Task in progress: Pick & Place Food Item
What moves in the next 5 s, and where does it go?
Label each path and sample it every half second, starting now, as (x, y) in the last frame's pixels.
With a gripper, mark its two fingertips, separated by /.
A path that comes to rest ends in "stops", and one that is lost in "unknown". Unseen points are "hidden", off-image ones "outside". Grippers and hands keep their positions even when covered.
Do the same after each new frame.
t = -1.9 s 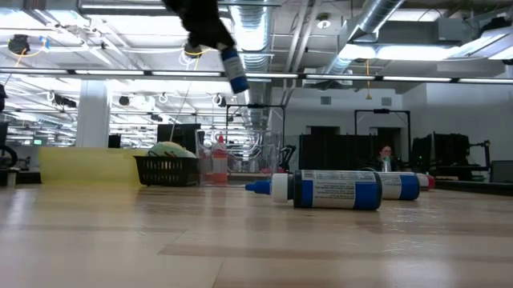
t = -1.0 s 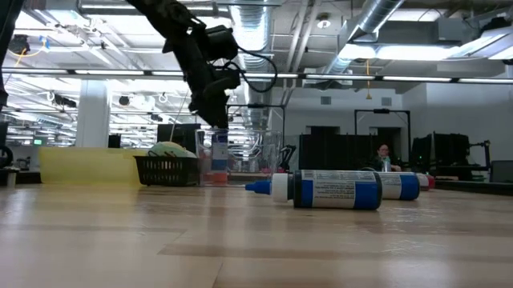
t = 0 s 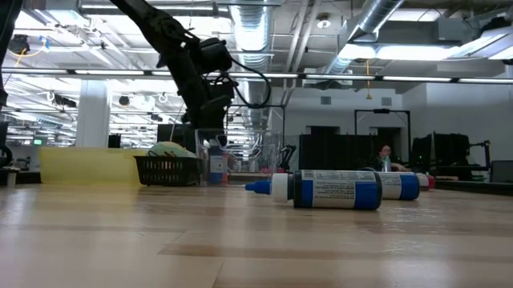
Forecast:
blue food coloring bottle: (320, 190) (320, 190) (320, 190) (320, 190) (320, 190) (323, 188) (328, 185) (330, 187) (319, 174) (287, 140) (256, 106)
robot's left gripper: (215, 144)/(223, 144) (219, 90)/(227, 87) (187, 28)/(179, 12) (164, 44)/(146, 22) (174, 37)/(159, 13) (157, 16)/outside (150, 14)/outside (149, 15)/outside (150, 17)/outside (154, 21)/outside (154, 22)/(147, 7)
robot's right gripper: outside outside outside (335, 9)/(345, 31) (294, 81)/(305, 103) (263, 148)/(271, 157) (268, 189)/(275, 192) (278, 197)/(282, 196) (263, 165)/(264, 165) (246, 29)/(248, 29) (238, 53)/(240, 54)

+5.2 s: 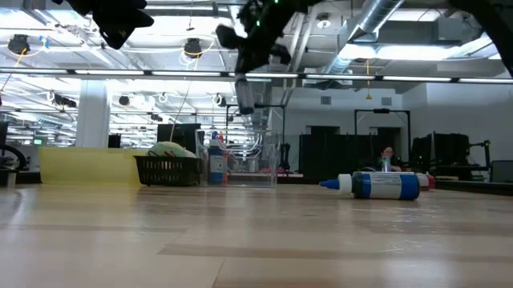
blue food coloring bottle: (244, 93) (243, 119) (247, 141) (257, 154) (264, 159) stops
robot's left gripper: (155, 24)/(149, 9) (158, 27)/(154, 13) (162, 33)/(160, 21) (163, 34)/(163, 22) (163, 34)/(163, 21) (163, 33)/(164, 20) (164, 31)/(164, 18) (167, 23)/(165, 10) (173, 2)/outside outside outside
robot's right gripper: (238, 71)/(240, 71) (243, 101)/(244, 102) (251, 118)/(252, 119) (256, 126)/(258, 127) (264, 135)/(265, 135) (256, 140)/(263, 141) (257, 121)/(267, 123) (283, 87)/(293, 89) (375, 122)/(374, 125) (393, 167)/(385, 165) (391, 167)/(386, 166)

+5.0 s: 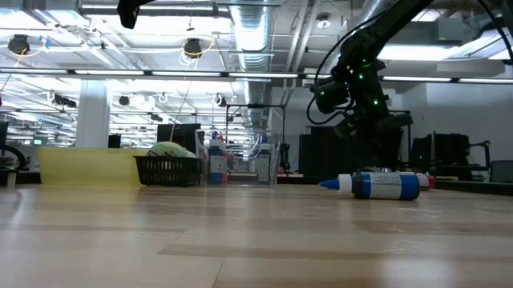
robot's right gripper: (391, 167)/(386, 166) (396, 179)/(389, 177) (389, 181)/(384, 179) (376, 178)/(376, 178) (376, 162)/(375, 160) (389, 165)/(389, 161) (399, 173)/(398, 170) (392, 179)/(392, 176) (395, 191)/(395, 189) (377, 186)/(379, 184) (380, 186)/(381, 184)

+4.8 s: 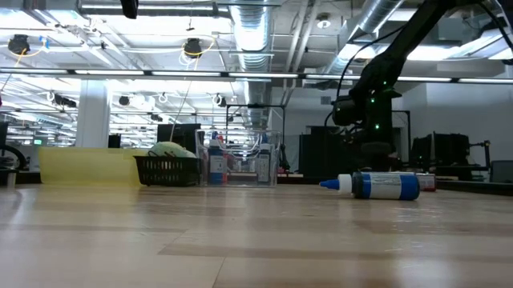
red food coloring bottle: (407, 182) (407, 182) (356, 140) (301, 95) (268, 92) (259, 121) (264, 141) (267, 158) (260, 159) (255, 161) (255, 161)
robot's right gripper: (376, 186)/(378, 184) (383, 186)/(384, 184) (376, 180)/(377, 179) (287, 84)/(292, 87) (260, 59)/(265, 65) (256, 105)/(263, 109) (263, 122)/(270, 124) (266, 125)/(273, 128) (266, 129)/(275, 131) (263, 123)/(272, 125) (268, 98)/(276, 101)

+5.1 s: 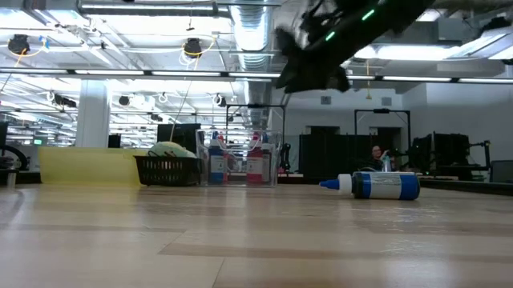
blue food coloring bottle: (374, 186) (374, 186) (374, 186) (376, 186) (379, 186) (379, 186) (379, 186) (381, 186) (381, 185) (382, 185) (358, 167)
robot's right gripper: (276, 88)/(284, 91) (350, 67)/(352, 76) (341, 125)/(339, 130) (349, 175)/(344, 175) (344, 178)/(340, 177) (327, 171)/(326, 170) (328, 173)/(328, 172) (362, 187)/(358, 186) (359, 187)/(357, 185) (354, 188)/(353, 187) (340, 178)/(340, 177)

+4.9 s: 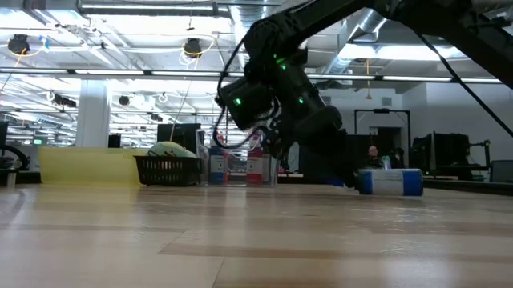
blue food coloring bottle: (379, 182) (285, 115) (248, 90) (264, 110) (266, 132) (267, 143) (269, 148) (270, 153) (271, 158) stops
robot's right gripper: (352, 186)/(352, 185) (249, 83)/(255, 85) (251, 72)/(259, 74) (265, 90)/(272, 91) (263, 113)/(271, 114) (265, 126)/(272, 127) (266, 129)/(273, 130) (268, 137)/(275, 138) (271, 140)/(277, 141) (268, 140)/(277, 141) (264, 137)/(273, 138)

